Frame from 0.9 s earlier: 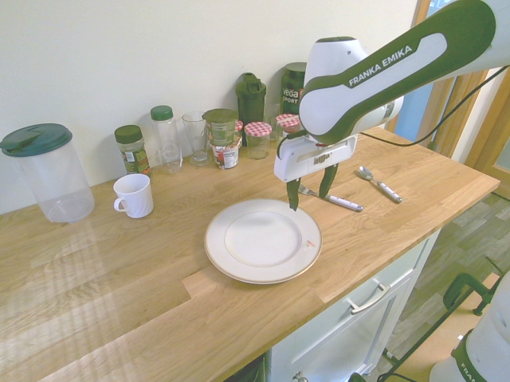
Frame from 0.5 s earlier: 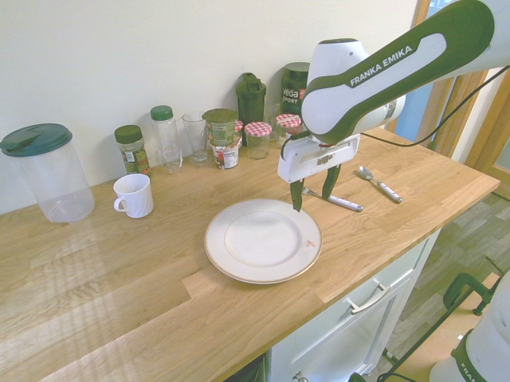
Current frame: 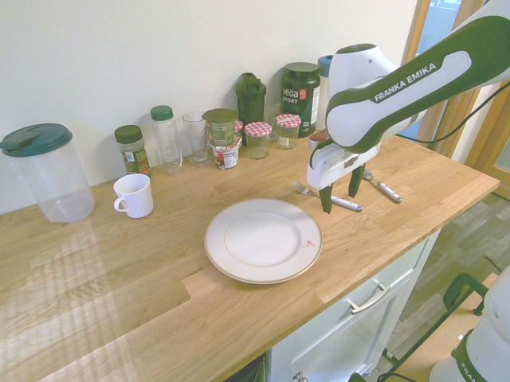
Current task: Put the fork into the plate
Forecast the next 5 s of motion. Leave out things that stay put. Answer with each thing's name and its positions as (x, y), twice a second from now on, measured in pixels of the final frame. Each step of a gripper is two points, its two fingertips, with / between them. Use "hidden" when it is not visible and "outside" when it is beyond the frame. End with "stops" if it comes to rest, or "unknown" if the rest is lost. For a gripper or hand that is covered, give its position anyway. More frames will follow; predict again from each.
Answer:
fork with white handle: (329, 197) (329, 197) (329, 197) (329, 197) (329, 197) (329, 197) (332, 196) (330, 193) (322, 186) (289, 186) (258, 198)
robot gripper: (328, 213)/(352, 197) (338, 197)/(359, 183) (334, 198)/(355, 184) (329, 206)/(349, 193) (331, 210)/(348, 195) (335, 206)/(347, 197) (337, 204)/(345, 198) (336, 201)/(342, 197) (328, 194)/(334, 190) (296, 195)/(302, 191) (263, 206)/(270, 202)

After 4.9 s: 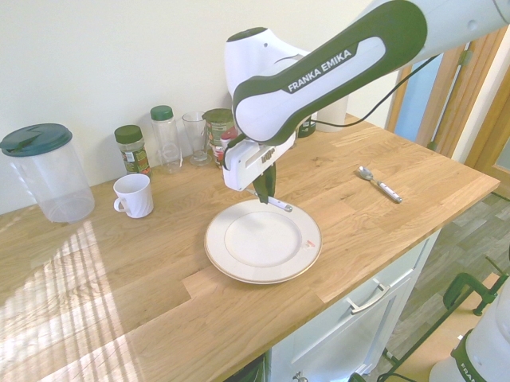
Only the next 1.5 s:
fork with white handle: (259, 194) (253, 215) (261, 216) (267, 216)
robot gripper: (265, 203)/(271, 199) (259, 223)/(265, 218) (266, 224)/(272, 219) (272, 224)/(278, 219)

